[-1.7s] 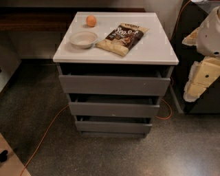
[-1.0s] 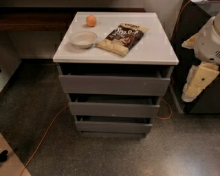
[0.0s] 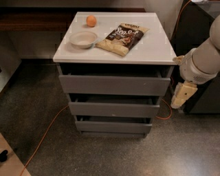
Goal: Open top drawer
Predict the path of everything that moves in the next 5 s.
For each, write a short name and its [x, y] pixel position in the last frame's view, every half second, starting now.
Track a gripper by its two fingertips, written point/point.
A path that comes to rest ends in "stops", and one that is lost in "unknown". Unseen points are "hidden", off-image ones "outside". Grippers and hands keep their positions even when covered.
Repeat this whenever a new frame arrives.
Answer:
gray drawer: [115, 73] [115, 73] [115, 73] [115, 73] [115, 73] [115, 73] [115, 73] [115, 73] [115, 73] [115, 75] [115, 78]
robot gripper: [173, 59]/[174, 107] [168, 62]/[169, 108] [162, 65]/[164, 110] [153, 72]/[155, 114] [146, 77]/[147, 117] [143, 75]/[143, 111] [143, 72]/[142, 106] [142, 72]/[141, 99] [140, 76]/[140, 91] [141, 79]/[140, 90] [142, 84]/[141, 95]

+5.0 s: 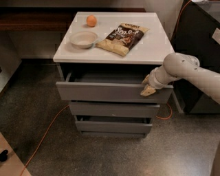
gray drawer: [115, 78] [115, 81] [114, 83] [114, 85] [114, 87] [114, 88] stops
robot gripper: [142, 84]/[141, 95] [142, 87]/[141, 98] [143, 91]/[142, 102] [143, 94]/[142, 104] [142, 95]/[141, 105] [141, 96]/[141, 106] [140, 97]/[140, 107] [140, 98]/[139, 108] [140, 97]/[140, 115] [141, 89]/[141, 123] [141, 75]/[141, 117]

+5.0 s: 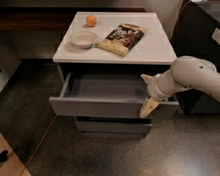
gray drawer: [114, 89] [114, 89] [114, 89] [114, 89] [114, 89] [114, 91] [114, 92] [114, 95] [114, 99] [113, 102] [113, 102]
robot gripper: [141, 75]/[141, 117] [139, 79]/[138, 102] [137, 83]/[136, 95] [134, 89]/[135, 93] [133, 93]/[134, 96] [133, 98]/[133, 100] [133, 102]/[134, 104] [134, 105]/[134, 108] [133, 112]/[134, 115] [133, 116]/[134, 119] [134, 113]/[135, 117]

